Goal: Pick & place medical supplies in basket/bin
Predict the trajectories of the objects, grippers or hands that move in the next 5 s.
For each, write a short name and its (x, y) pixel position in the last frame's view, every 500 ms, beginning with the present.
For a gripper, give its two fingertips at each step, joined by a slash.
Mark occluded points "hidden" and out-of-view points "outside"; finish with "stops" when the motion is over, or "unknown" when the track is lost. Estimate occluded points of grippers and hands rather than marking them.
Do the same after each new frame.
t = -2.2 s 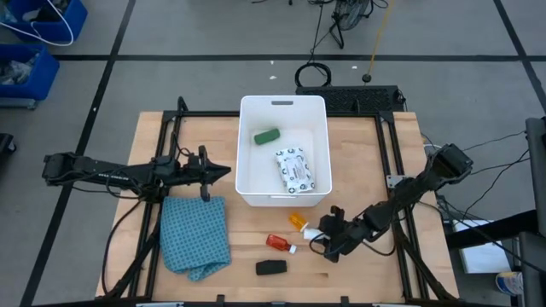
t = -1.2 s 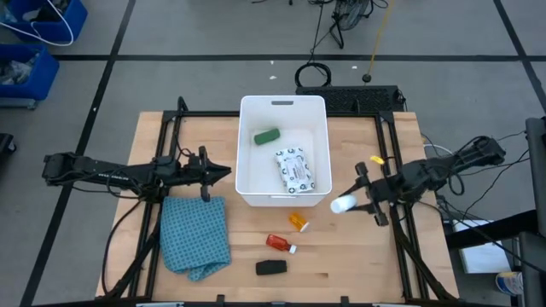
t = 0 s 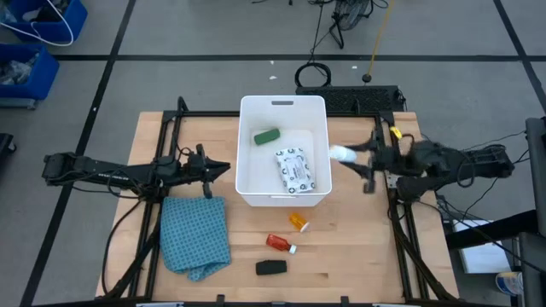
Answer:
white pill bottle: (342, 153) (298, 141) (274, 145) (273, 154) (273, 164) (269, 169) (265, 173) (261, 176) stops
robot's left gripper: (231, 164)/(231, 166) (231, 164)/(231, 166) (231, 164)/(231, 167) (231, 164)/(231, 167) (231, 165)/(231, 167) (231, 165)/(231, 167) (231, 165)/(231, 168) (231, 166)/(231, 168) (231, 166)/(231, 168) (231, 168)/(231, 170) (232, 178)/(232, 179)
robot's right gripper: (340, 160)/(341, 149) (298, 146)/(298, 136) (275, 150)/(273, 141) (273, 163)/(271, 155) (275, 169)/(273, 161) (275, 170)/(272, 158) (279, 153)/(278, 138) (319, 164)/(318, 163) (335, 177)/(335, 177) (340, 182)/(340, 182) (340, 180)/(340, 180)

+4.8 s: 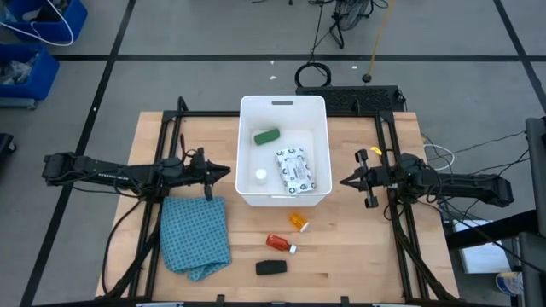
red bottle with white cap: (280, 244) (280, 244) (280, 244) (280, 244) (280, 244) (280, 244) (268, 224) (255, 204) (243, 183) (255, 157) (266, 131)
robot's left gripper: (231, 169)/(231, 171) (246, 194)/(246, 194) (279, 228)/(279, 229) (285, 241)/(284, 246) (283, 234)/(278, 255) (279, 232)/(274, 252) (277, 241)/(275, 249) (271, 226)/(267, 237) (240, 176)/(240, 188) (219, 145)/(223, 154) (236, 114)/(241, 124)

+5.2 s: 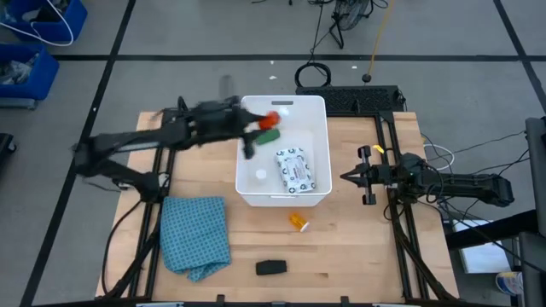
red bottle with white cap: (270, 120) (295, 145) (290, 150) (294, 149) (300, 148) (299, 156) (303, 156) stops
robot's left gripper: (268, 118)/(271, 127) (289, 143)/(291, 150) (281, 150)/(283, 157) (293, 140)/(294, 148) (292, 151)/(293, 159) (292, 153)/(293, 162) (297, 144)/(297, 163) (268, 140)/(268, 154) (245, 175)/(245, 175) (233, 172)/(233, 172) (233, 172)/(233, 172)

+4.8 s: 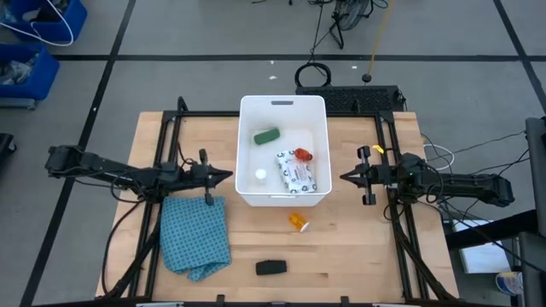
robot's right gripper: (340, 176)/(340, 176) (347, 179)/(347, 179) (332, 199)/(331, 197) (318, 228)/(317, 220) (315, 248)/(313, 231) (308, 237)/(316, 216) (303, 232)/(313, 214) (298, 231)/(308, 214) (299, 229)/(308, 215) (299, 232)/(302, 223) (300, 235)/(302, 225)

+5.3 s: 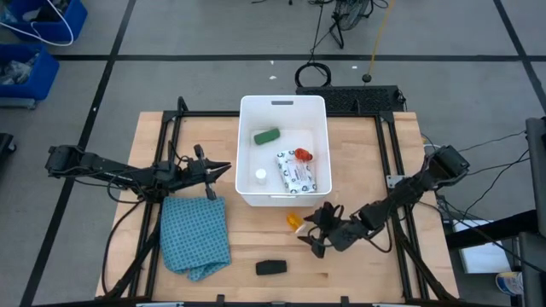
orange pill bottle: (296, 223) (295, 223) (294, 222) (293, 224) (292, 226) (302, 225) (319, 223) (335, 220) (334, 219) (333, 216) (333, 214)
robot's right gripper: (298, 236)/(303, 219) (295, 232)/(304, 215) (295, 229)/(305, 214) (298, 225)/(303, 216) (294, 231)/(298, 221) (298, 236)/(298, 224) (323, 231)/(321, 217) (341, 214)/(338, 202) (361, 179)/(361, 178) (358, 179)/(358, 179) (342, 196)/(342, 196)

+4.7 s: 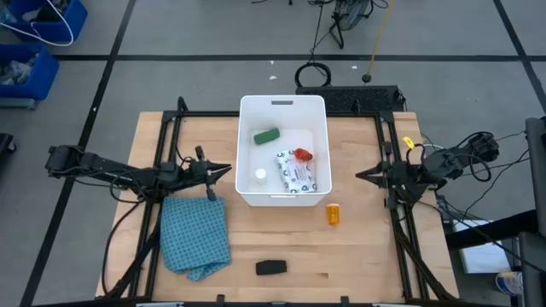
robot's right gripper: (356, 176)/(356, 176) (336, 202)/(336, 202) (343, 209)/(343, 209) (340, 206)/(341, 204) (327, 211)/(339, 206) (331, 220)/(349, 216) (333, 214)/(350, 210) (330, 215)/(348, 211) (331, 216)/(348, 210) (332, 217)/(348, 212) (326, 219)/(342, 214)

